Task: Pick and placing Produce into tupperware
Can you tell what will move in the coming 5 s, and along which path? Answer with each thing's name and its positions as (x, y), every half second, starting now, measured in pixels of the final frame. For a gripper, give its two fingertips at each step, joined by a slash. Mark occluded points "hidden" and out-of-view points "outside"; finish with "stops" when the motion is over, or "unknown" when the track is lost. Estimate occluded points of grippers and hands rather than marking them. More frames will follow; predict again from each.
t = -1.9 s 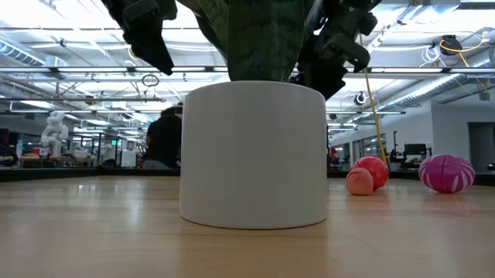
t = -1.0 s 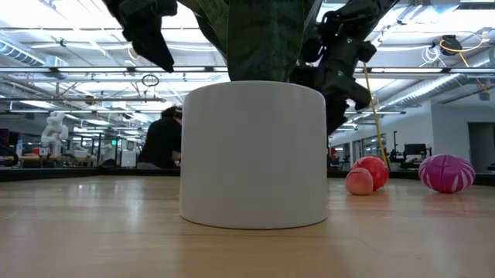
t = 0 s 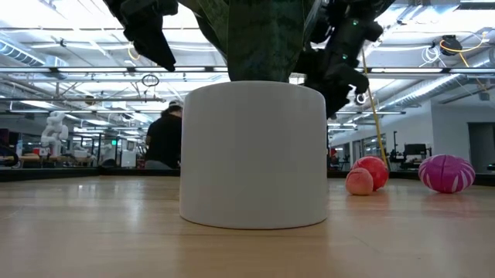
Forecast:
robot's right gripper: (307, 133)/(299, 132) (335, 160)/(326, 158) (328, 161)/(319, 159) (325, 163)/(316, 162) (322, 171)/(312, 169) (318, 170)/(308, 168) (318, 176)/(308, 174) (319, 176)/(310, 175) (318, 177)/(312, 176) (319, 177)/(315, 176) (320, 178)/(317, 176)

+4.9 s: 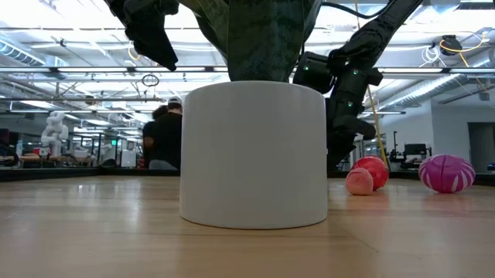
robot's right gripper: (320, 177)/(317, 177) (321, 178)/(318, 177) (323, 178)/(321, 177) (323, 165)/(322, 164) (324, 160)/(322, 159) (315, 126)/(314, 126) (303, 107)/(301, 108) (295, 128)/(292, 128) (294, 129)/(291, 130) (297, 143)/(294, 144) (297, 145)/(292, 145)

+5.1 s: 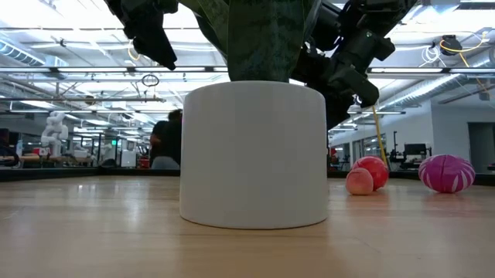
robot's left gripper: (175, 70)/(176, 62) (175, 70)/(176, 62) (175, 70)/(176, 62) (174, 70)/(174, 62) (175, 69)/(175, 62) (174, 70)/(175, 62) (174, 70)/(175, 62) (174, 69)/(175, 62) (175, 69)/(176, 61) (175, 69)/(176, 61) (182, 64)/(184, 55)
robot's right gripper: (298, 146)/(293, 146) (298, 146)/(292, 146) (301, 127)/(296, 126) (342, 127)/(337, 128) (363, 130)/(358, 131) (364, 130)/(357, 131) (362, 128)/(350, 130) (366, 126)/(353, 133) (386, 133)/(355, 135) (393, 154)/(352, 149) (388, 162)/(347, 155)

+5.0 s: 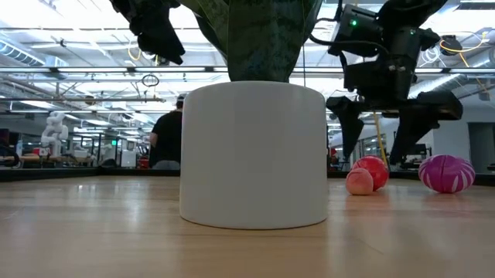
red plush fruit: (370, 173) (364, 172) (359, 172) (356, 172) (354, 170) (352, 167) (340, 129) (311, 105) hidden hidden hidden
robot's right gripper: (388, 162)/(347, 155) (389, 183)/(346, 174) (378, 182)/(339, 172) (373, 180)/(343, 173) (371, 180)/(345, 174) (367, 174)/(342, 168) (347, 137)/(329, 130) (312, 115)/(298, 108) (304, 141)/(288, 133) (302, 139)/(286, 132) (297, 132)/(281, 127)

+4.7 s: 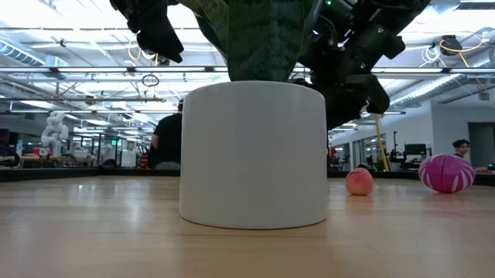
robot's right gripper: (302, 137)/(285, 132) (292, 138)/(277, 133) (293, 151)/(277, 144) (293, 151)/(275, 142) (282, 142)/(267, 132) (287, 125)/(275, 112) (366, 112)/(358, 111) (401, 112)/(397, 119) (424, 132)/(422, 139) (437, 144)/(434, 150) (443, 153)/(439, 160)

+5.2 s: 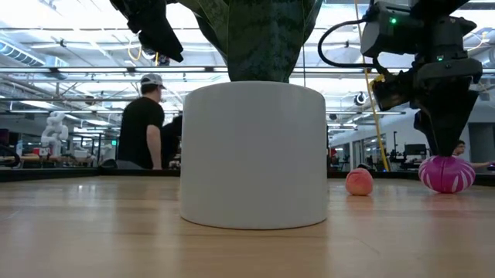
purple striped plush onion: (446, 174) (446, 174) (446, 174) (446, 174) (447, 175) (447, 175) (444, 174) (431, 168) (385, 140) hidden hidden
robot's left gripper: (182, 61)/(182, 52) (182, 61)/(182, 52) (182, 61)/(182, 52) (182, 61)/(182, 52) (182, 61)/(182, 52) (182, 61)/(182, 52) (182, 61)/(182, 52) (182, 61)/(182, 52) (182, 61)/(182, 52) (183, 60)/(183, 51) (189, 55)/(190, 45)
robot's right gripper: (444, 155)/(440, 163) (438, 154)/(434, 163) (439, 154)/(435, 163) (449, 168)/(447, 175) (442, 167)/(438, 176) (441, 168)/(438, 175) (442, 168)/(437, 175) (429, 164)/(424, 172) (386, 134)/(381, 145) (317, 99)/(313, 109) (290, 113)/(286, 118)

